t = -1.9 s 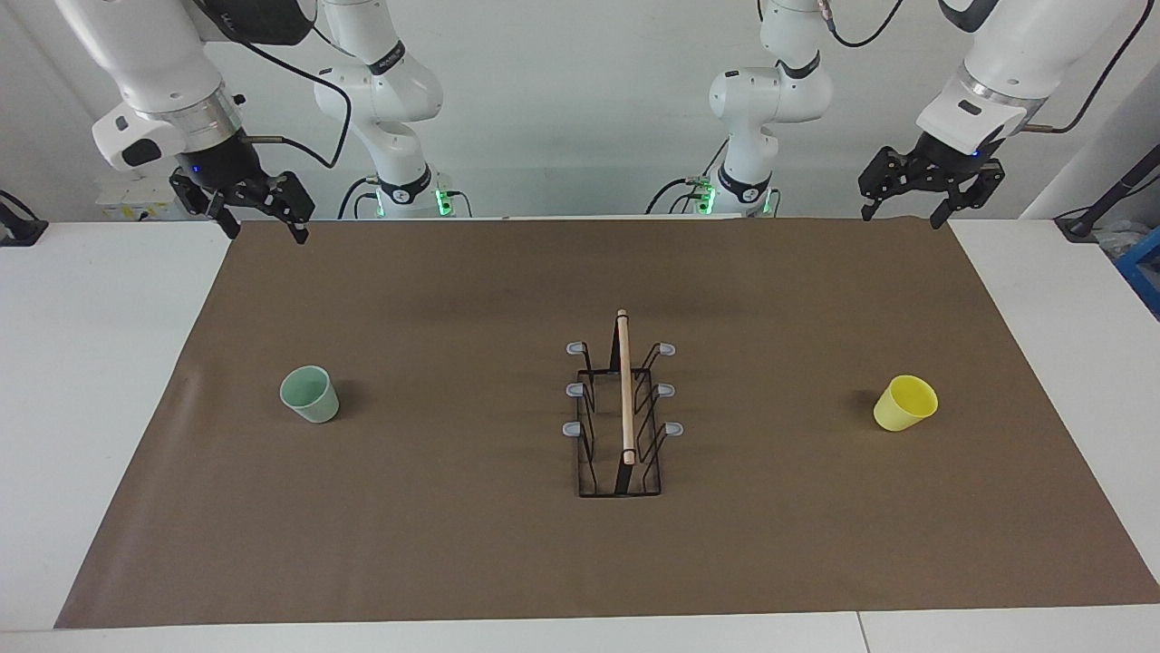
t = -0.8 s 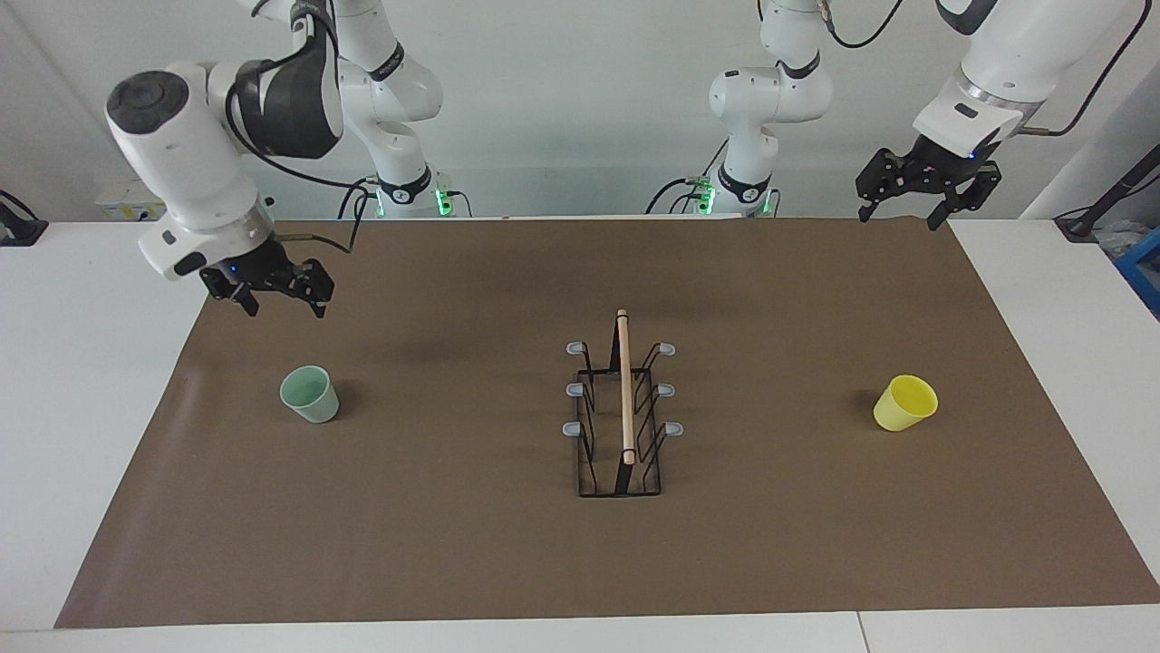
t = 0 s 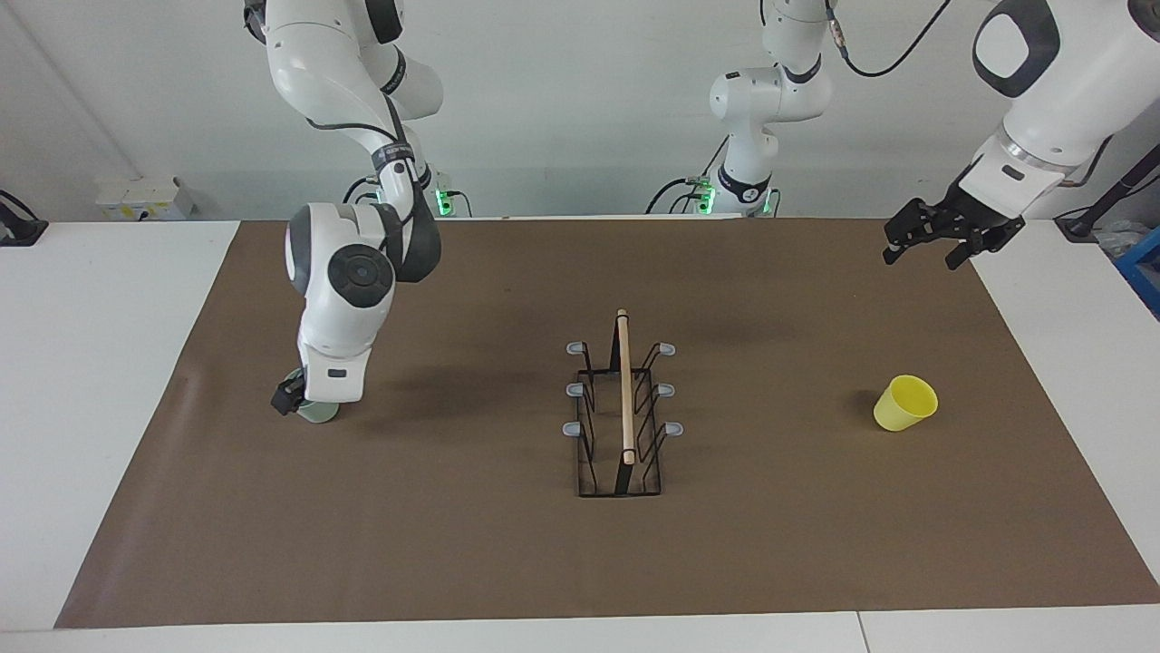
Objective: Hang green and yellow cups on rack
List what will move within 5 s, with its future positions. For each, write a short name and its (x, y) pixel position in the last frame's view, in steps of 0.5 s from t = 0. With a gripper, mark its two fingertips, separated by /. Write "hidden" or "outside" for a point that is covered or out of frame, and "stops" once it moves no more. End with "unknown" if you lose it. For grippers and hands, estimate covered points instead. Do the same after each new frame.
green cup: (310, 394) (310, 394) (304, 394) (306, 392) (306, 392) (304, 392) (298, 394) (344, 394) (390, 394) (460, 362) (518, 324)
robot's left gripper: (893, 260)/(951, 264) (944, 334)/(997, 329) (973, 397)/(1009, 378) (1010, 445)/(1019, 411) (997, 445)/(977, 403) (971, 412)/(937, 372) (957, 414)/(918, 377) (940, 422)/(900, 384) (932, 431)/(892, 392) (930, 435)/(889, 397) (914, 436)/(876, 400)
robot's right gripper: (290, 406)/(336, 371) (319, 419)/(340, 378) (321, 428)/(332, 385) (322, 424)/(333, 383) (317, 422)/(327, 381) (303, 423)/(312, 387) (295, 424)/(310, 398) (328, 427)/(360, 404) (385, 421)/(424, 397) (450, 379)/(490, 352) (531, 347)/(566, 317)

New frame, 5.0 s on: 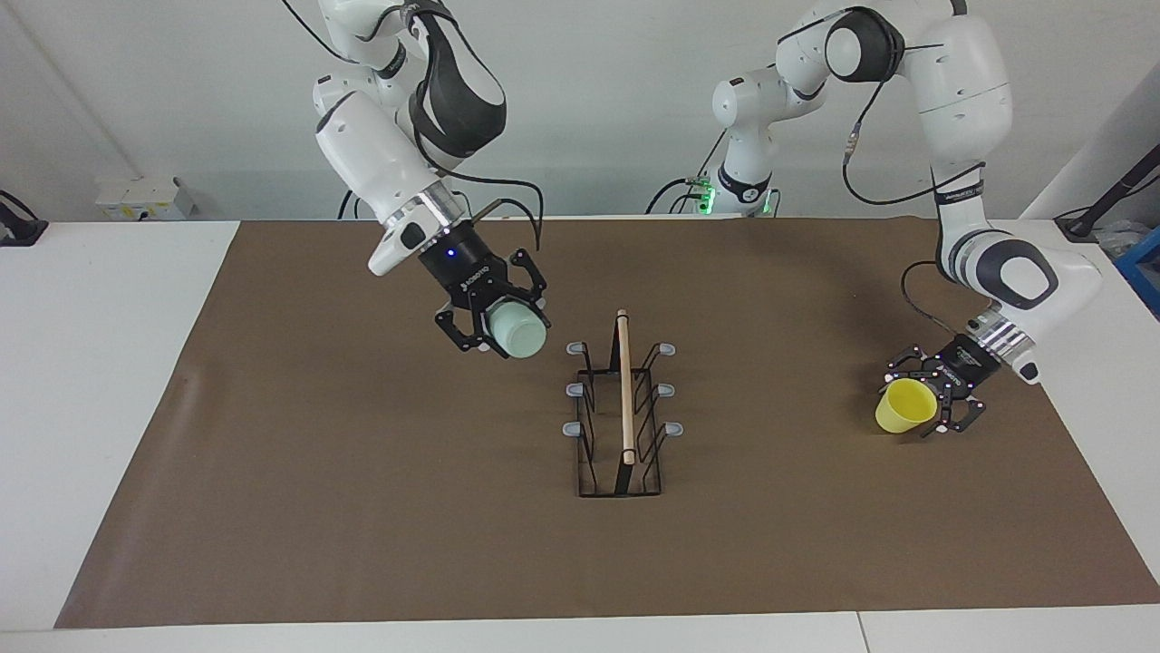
green cup: (515, 326) (552, 301) (560, 300) (565, 311) (573, 321) (575, 333) (577, 347) (578, 360) stops
yellow cup: (904, 404) (898, 402) (919, 394) (935, 381) (889, 372) (834, 368) (780, 365) (726, 362) (710, 356) (693, 346) (685, 345)
robot's left gripper: (916, 436)/(878, 399) (906, 430)/(877, 403) (945, 421)/(910, 396) (949, 406)/(916, 382) (901, 400)/(884, 375) (798, 396)/(812, 375) (731, 391)/(762, 376) (699, 384)/(734, 368) (690, 377)/(725, 361) (677, 369)/(710, 354) (666, 367)/(699, 352)
robot's right gripper: (529, 349)/(564, 320) (555, 331)/(584, 299) (568, 329)/(593, 295) (569, 339)/(594, 305) (575, 341)/(600, 307) (582, 355)/(606, 322) (585, 369)/(607, 337) (564, 373)/(598, 330) (474, 368)/(517, 330) (400, 384)/(441, 346) (350, 388)/(393, 349)

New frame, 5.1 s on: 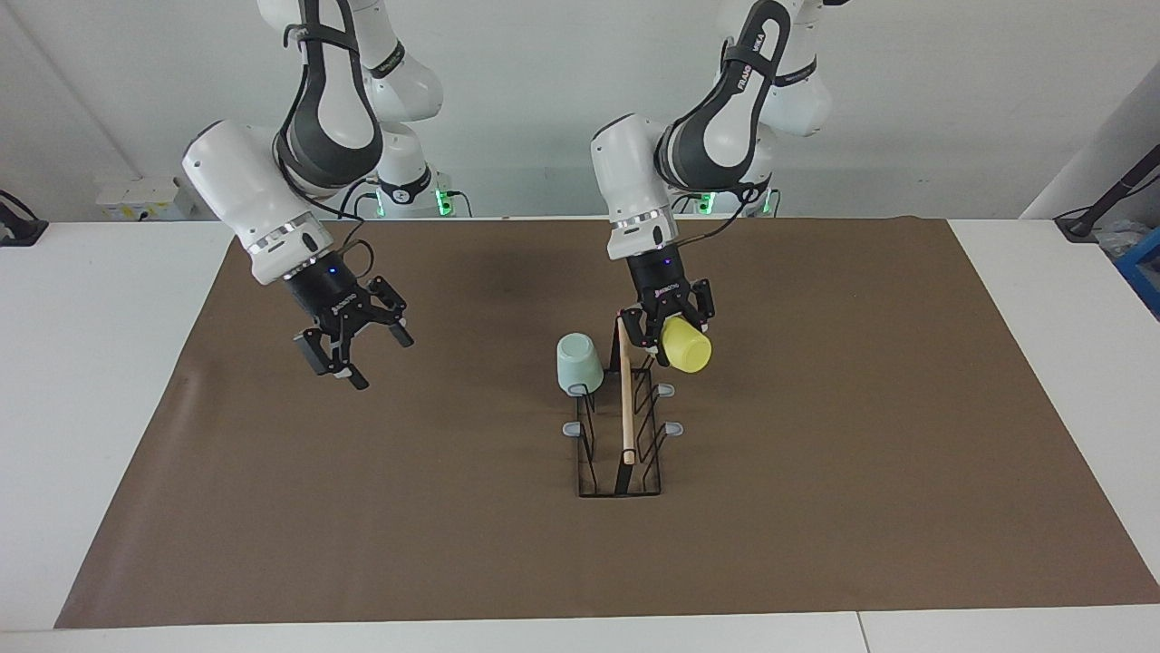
yellow cup: (683, 345) (682, 345) (679, 342) (656, 363) stops
robot's left gripper: (667, 367)/(700, 352) (667, 367)/(699, 352) (655, 361)/(701, 341) (669, 359)/(717, 338) (718, 364)/(773, 347) (789, 333)/(849, 330) (861, 306)/(919, 311) (885, 289)/(945, 295) (875, 264)/(936, 273) (855, 251)/(918, 262) (859, 244)/(922, 254)
robot's right gripper: (343, 388)/(388, 350) (314, 369)/(370, 338) (295, 311)/(363, 296) (267, 238)/(339, 236) (258, 221)/(328, 223) (252, 208)/(324, 210) (250, 201)/(322, 203) stops

